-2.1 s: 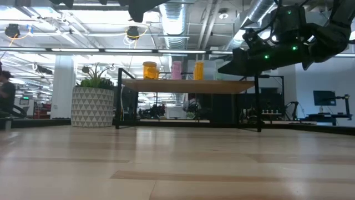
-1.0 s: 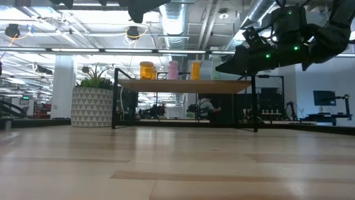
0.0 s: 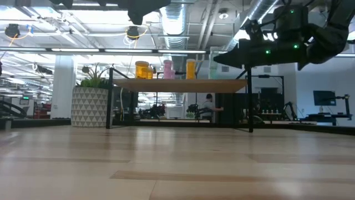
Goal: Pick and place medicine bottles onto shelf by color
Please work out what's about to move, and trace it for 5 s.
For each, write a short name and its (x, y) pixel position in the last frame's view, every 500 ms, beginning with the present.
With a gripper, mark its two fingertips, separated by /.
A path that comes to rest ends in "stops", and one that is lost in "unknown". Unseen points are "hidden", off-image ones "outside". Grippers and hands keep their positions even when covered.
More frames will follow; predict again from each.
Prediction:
large green medicine bottle: (215, 58) (216, 51) (219, 48) (225, 48) (232, 36) (239, 29) (246, 39) (250, 50) (247, 60) (244, 71) (239, 74)
robot's left gripper: (171, 0)/outside (170, 8)/outside (169, 10)/outside (169, 15)/(169, 4) (192, 14)/(195, 2) (211, 11)/outside outside (171, 10)/(178, 0) (170, 15)/(177, 7) (170, 19)/(176, 11) (170, 19)/(176, 11)
robot's right gripper: (214, 59)/(215, 60) (216, 50)/(216, 53) (219, 48)/(218, 51) (226, 45)/(226, 48) (235, 26)/(234, 30) (241, 26)/(242, 30) (249, 37)/(252, 40) (245, 46)/(250, 48) (234, 69)/(240, 71) (233, 75)/(239, 76) (247, 76)/(252, 78)

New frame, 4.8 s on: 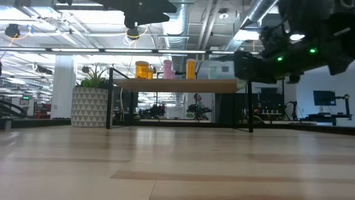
large green medicine bottle: (242, 77) (234, 70) (226, 63) (219, 63) (215, 66) (215, 69) stops
robot's left gripper: (170, 18)/(176, 11) (170, 18)/(176, 10) (170, 18)/(176, 11) (170, 18)/(176, 10) (170, 19)/(176, 11) (170, 19)/(176, 11) (170, 18)/(176, 10) (170, 19)/(176, 10) (166, 12)/(172, 3) outside outside
robot's right gripper: (237, 78)/(243, 78) (233, 65)/(239, 67) (222, 61)/(227, 63) (218, 61)/(223, 63) (212, 66)/(217, 67) (213, 70)/(218, 71) (211, 69)/(220, 71) (213, 66)/(223, 68) (218, 41)/(226, 44) outside/(261, 1) outside

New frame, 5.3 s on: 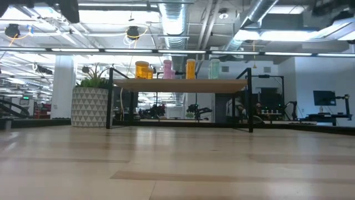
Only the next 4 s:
robot's left gripper: outside outside (75, 20)/(75, 20) (48, 30)/(48, 30) (38, 24)/(38, 24) (67, 40)/(67, 40) stops
robot's right gripper: outside outside (322, 18)/(321, 18) (313, 30)/(310, 32) stops

